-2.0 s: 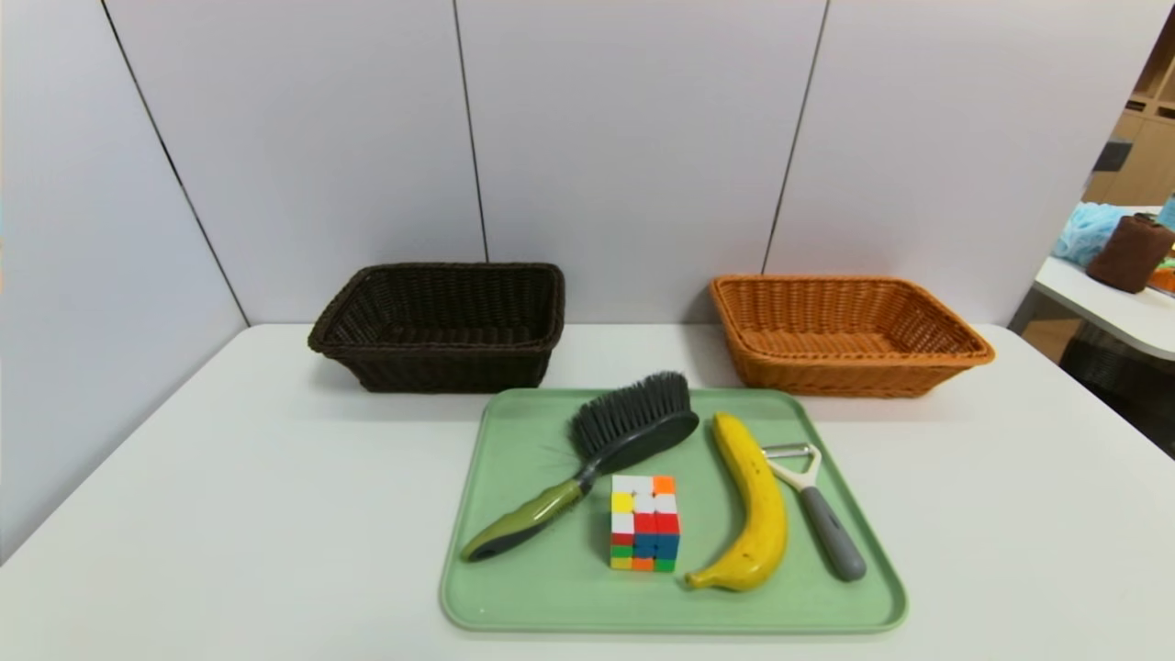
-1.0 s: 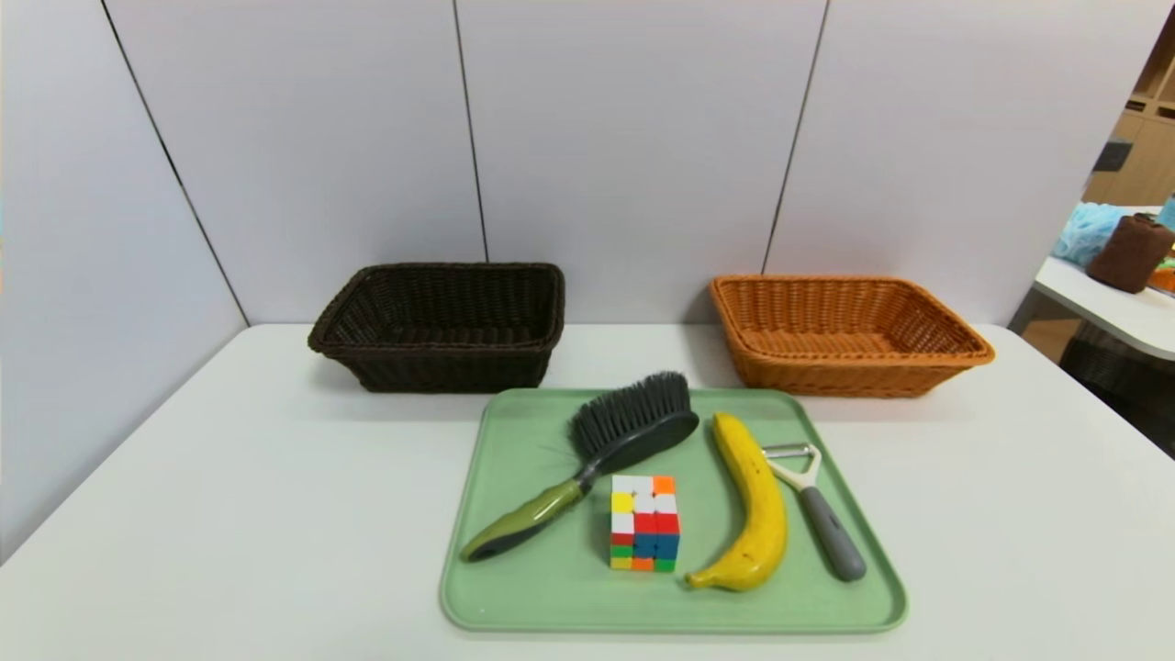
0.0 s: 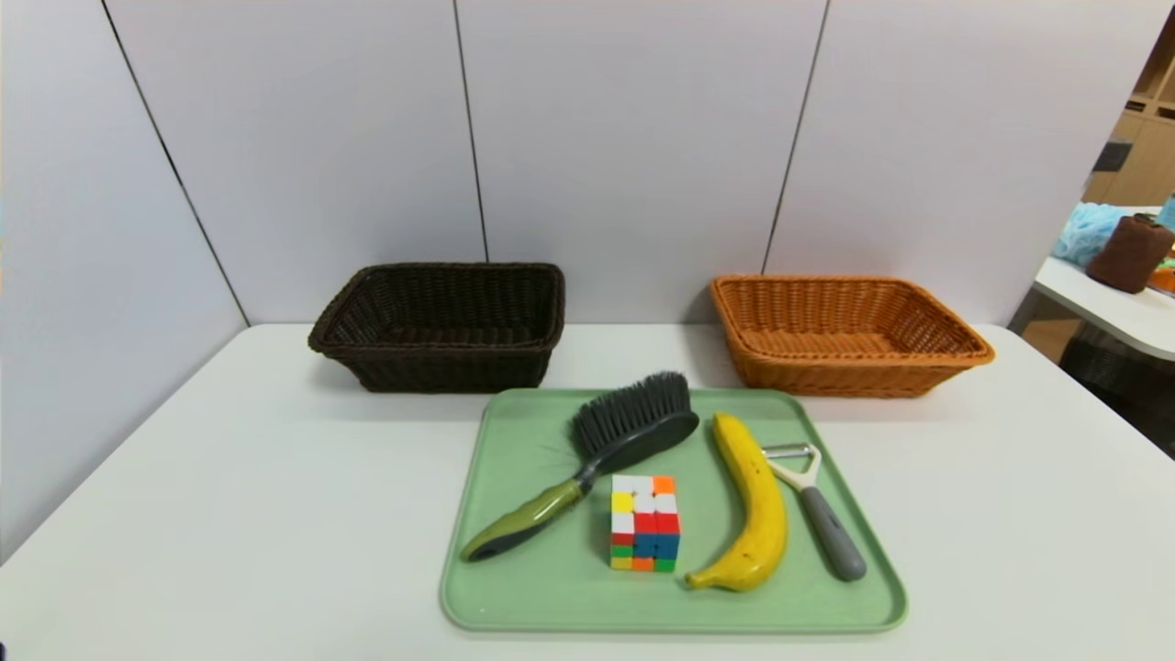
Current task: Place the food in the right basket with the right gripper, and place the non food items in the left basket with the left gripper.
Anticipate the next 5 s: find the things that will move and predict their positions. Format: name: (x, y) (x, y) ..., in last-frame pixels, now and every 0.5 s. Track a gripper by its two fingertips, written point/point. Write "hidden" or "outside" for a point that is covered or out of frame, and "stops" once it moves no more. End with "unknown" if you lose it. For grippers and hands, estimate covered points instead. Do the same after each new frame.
robot's left gripper: outside outside outside/(68, 490) (43, 571)/(169, 576) (119, 635)/(249, 649) (123, 653)/outside (156, 636)/(283, 655) (303, 513)/(406, 537) (362, 476)/(458, 506) stops
robot's right gripper: outside outside outside (1039, 494)/(1135, 502) (922, 489)/(1044, 512) (821, 460)/(957, 490) (759, 474)/(888, 492) (757, 479)/(886, 496) (749, 481)/(872, 489) (731, 495)/(846, 500) (719, 490)/(828, 494)

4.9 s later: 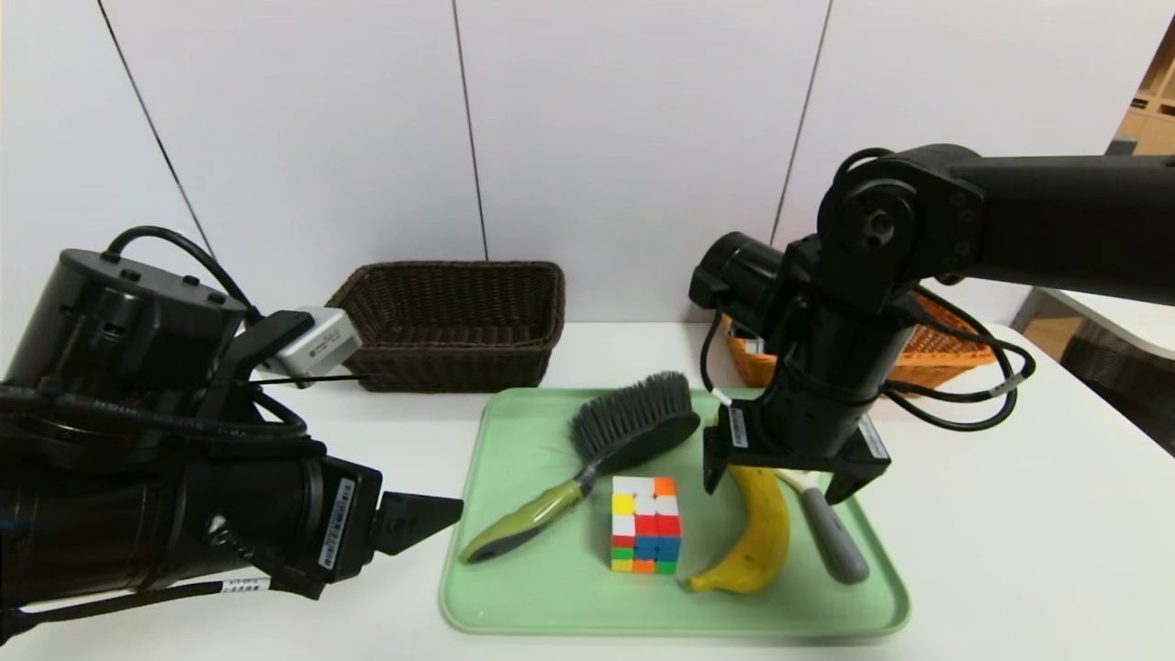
yellow banana: (756, 512) (756, 512) (756, 512) (756, 512) (756, 512) (739, 509) (741, 502) (789, 461) (845, 416) (900, 370) (960, 327)
robot's right gripper: (720, 491)/(830, 496) (720, 489)/(825, 494) (709, 488)/(810, 493) (702, 492)/(802, 495) (696, 500)/(795, 500) (725, 501)/(769, 501) (737, 497)/(759, 496) (764, 477)/(790, 477) (828, 395)/(857, 396) (889, 368)/(918, 369) (976, 310)/(1001, 302)

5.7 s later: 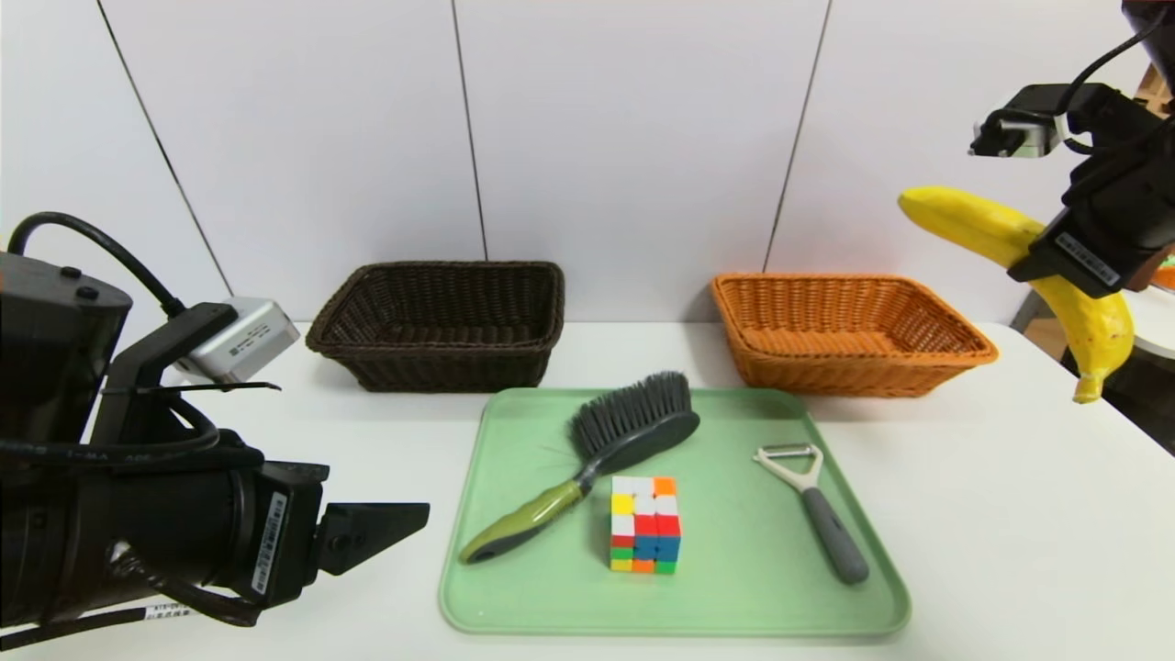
yellow banana: (1041, 270) (997, 263) (952, 256) (909, 252) (891, 279) (867, 292) (825, 318) stops
robot's left gripper: (326, 475)/(423, 509) (320, 484)/(416, 519) (315, 495)/(412, 532) (313, 501)/(409, 539) (314, 499)/(409, 540) (315, 498)/(411, 539) (316, 498)/(411, 539) (316, 498)/(412, 539) (313, 495)/(409, 536) (302, 493)/(398, 533) (285, 507)/(381, 551)
robot's right gripper: (1019, 275)/(1034, 258) (1045, 210)/(1057, 189) (967, 213)/(971, 193) (905, 251)/(907, 233) (890, 276)/(890, 259) (867, 290)/(867, 274) (868, 304)/(867, 258) (880, 293)/(882, 228) (888, 211)/(930, 134) (939, 99)/(1040, 71) (926, 331)/(1049, 341)

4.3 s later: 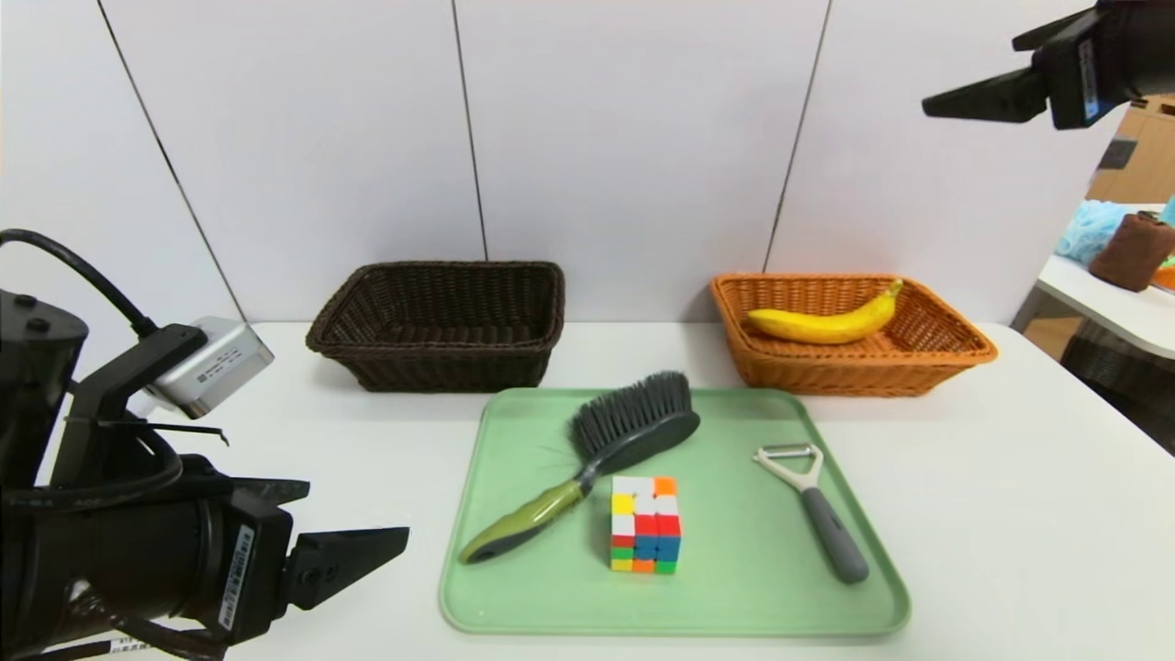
robot's left gripper: (306, 492)/(402, 532) (292, 498)/(388, 540) (282, 505)/(377, 548) stops
robot's right gripper: (933, 106)/(1019, 51) (925, 261)/(1044, 267) (938, 399)/(1069, 411) (928, 459)/(1070, 473) (833, 460)/(958, 472) (810, 481)/(930, 491) (785, 489)/(896, 497) (779, 500)/(886, 505) (768, 500)/(870, 502) (765, 505)/(862, 505) (763, 507)/(859, 506)

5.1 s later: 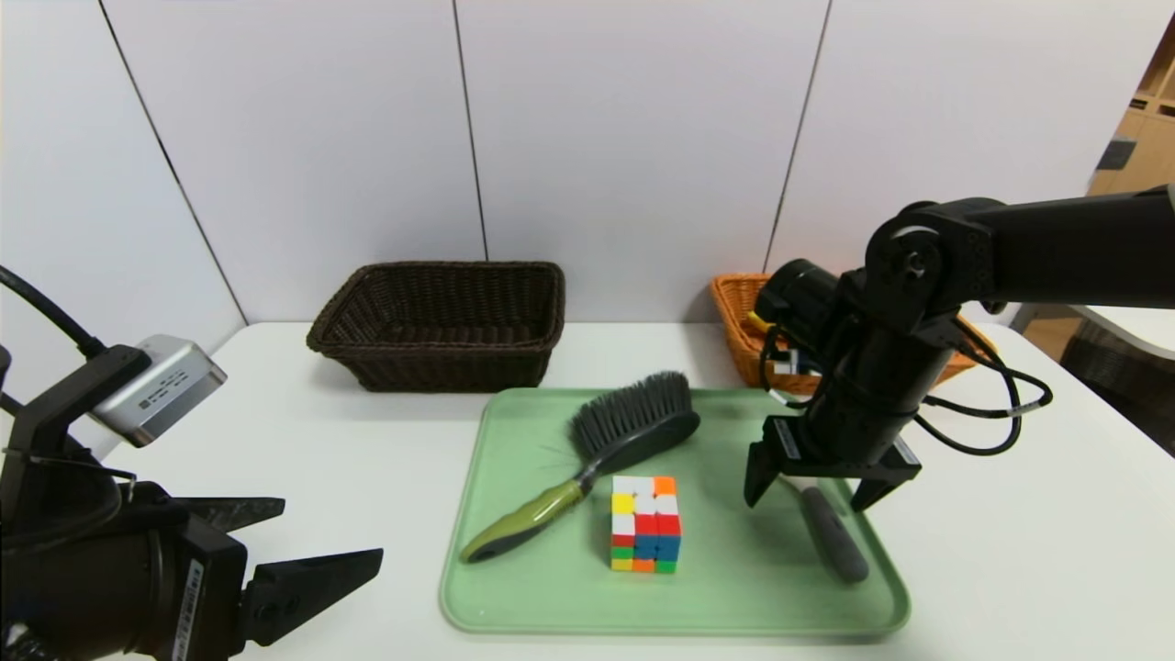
peeler with grey handle: (817, 509) (817, 509) (817, 509) (796, 512) (797, 501) (813, 460) (795, 309) (733, 151) (600, 134) (528, 186) (497, 251)
robot's left gripper: (281, 509)/(376, 553) (282, 511)/(377, 555) (283, 512)/(378, 556) (283, 512)/(378, 556) (282, 516)/(377, 561) (281, 518)/(376, 563) (278, 516)/(373, 561) (268, 513)/(362, 560) (266, 514)/(359, 562) (267, 508)/(360, 555) (260, 524)/(353, 574)
robot's right gripper: (759, 504)/(854, 503) (749, 504)/(841, 501) (752, 508)/(834, 505) (787, 508)/(797, 508) (789, 504)/(801, 503) (806, 457)/(818, 456) (788, 319)/(801, 317) (735, 159)/(749, 155) (589, 158)/(602, 154) (503, 173)/(514, 170) (484, 259)/(494, 255)

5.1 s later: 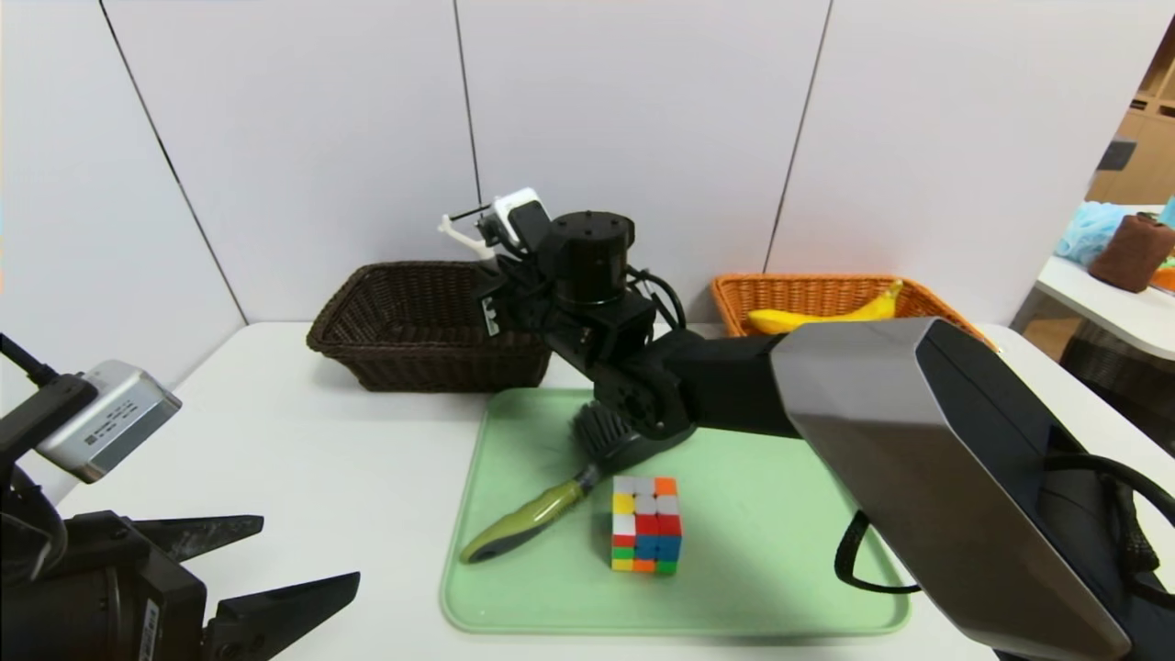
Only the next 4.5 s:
peeler with grey handle: (488, 268) (498, 281) (488, 310) (470, 336) (470, 336) (470, 336) (470, 336) (470, 336) hidden hidden
robot's left gripper: (260, 526)/(353, 576) (261, 529)/(354, 579) (261, 537)/(354, 588) (267, 524)/(359, 573) (273, 523)/(366, 570) (276, 532)/(368, 580) (264, 554)/(354, 605) (324, 490)/(426, 519) (466, 492)/(605, 503) (544, 526)/(684, 535)
robot's right gripper: (487, 266)/(496, 261) (498, 272)/(507, 268) (483, 282)/(525, 260) (481, 238)/(547, 208) (562, 148)/(663, 112) (801, 370)/(910, 312) (919, 498)/(1031, 447) stops

